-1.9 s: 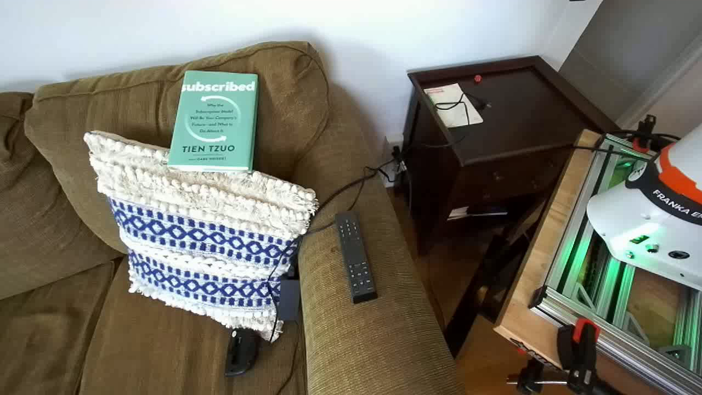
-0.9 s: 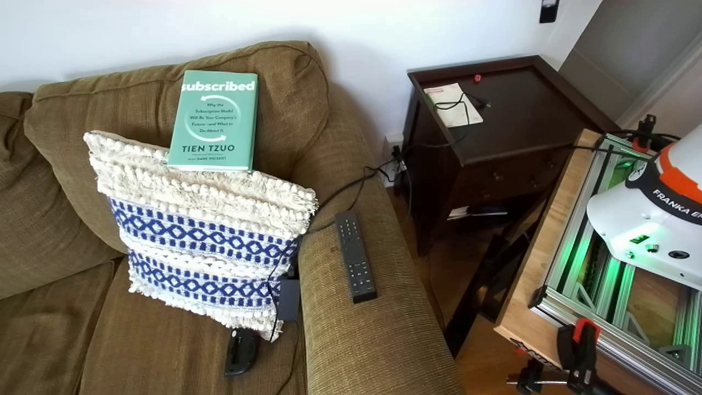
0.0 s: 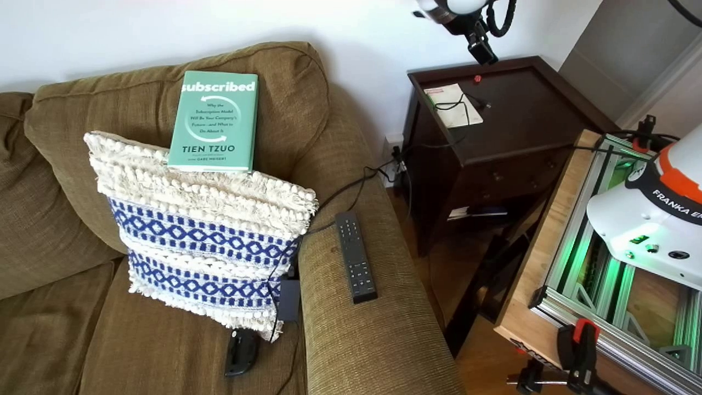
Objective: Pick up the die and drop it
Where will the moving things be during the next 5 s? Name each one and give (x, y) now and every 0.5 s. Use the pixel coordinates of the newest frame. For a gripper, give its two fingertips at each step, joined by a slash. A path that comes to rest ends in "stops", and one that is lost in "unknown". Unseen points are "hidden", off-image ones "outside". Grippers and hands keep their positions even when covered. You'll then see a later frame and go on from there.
gripper: (486, 32)/(494, 59) (492, 46)/(502, 72) (491, 45)/(500, 71) (482, 46)/(493, 71) (481, 58)/(494, 79) (482, 60)/(495, 80) (483, 60)/(497, 79) (483, 59)/(497, 78) (484, 63)/(498, 79) (485, 68)/(493, 76) (476, 70)/(486, 80)

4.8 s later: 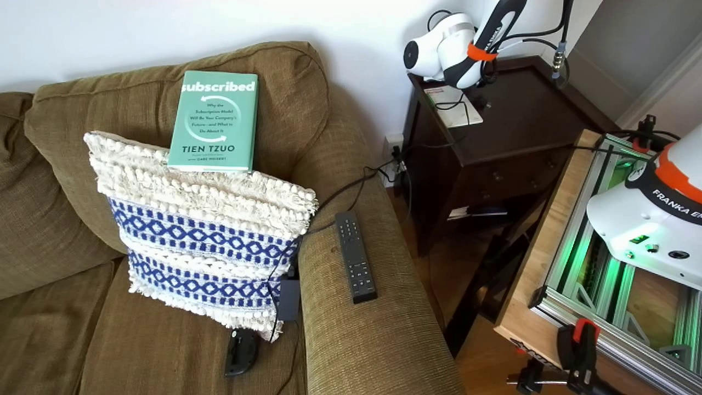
small red die: hidden hidden hidden hidden hidden hidden (500, 85) (508, 93) (512, 96) (515, 97) (496, 112)
gripper: (479, 69)/(489, 78) (477, 71)/(486, 80) (479, 70)/(489, 80) (479, 74)/(487, 82) (485, 76)/(488, 79) (497, 75)/(500, 77) (504, 84)/(508, 85) (511, 93)/(514, 94) (516, 97)/(520, 99) (518, 96)/(522, 99) (519, 87)/(523, 92)

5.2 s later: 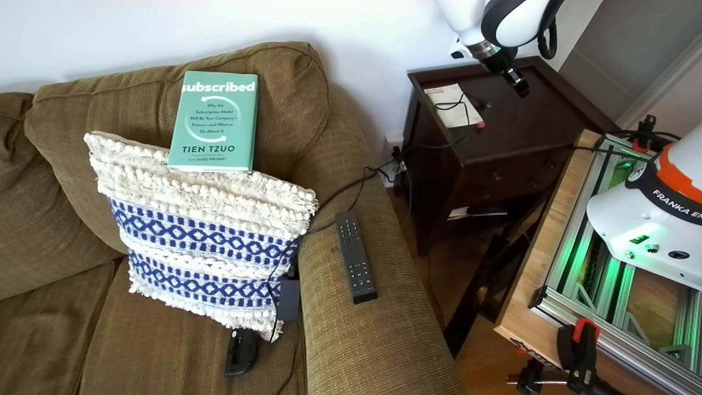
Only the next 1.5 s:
gripper: (517, 83)/(525, 93) (512, 73)/(528, 91) (500, 74)/(514, 91) (489, 76)/(497, 95)

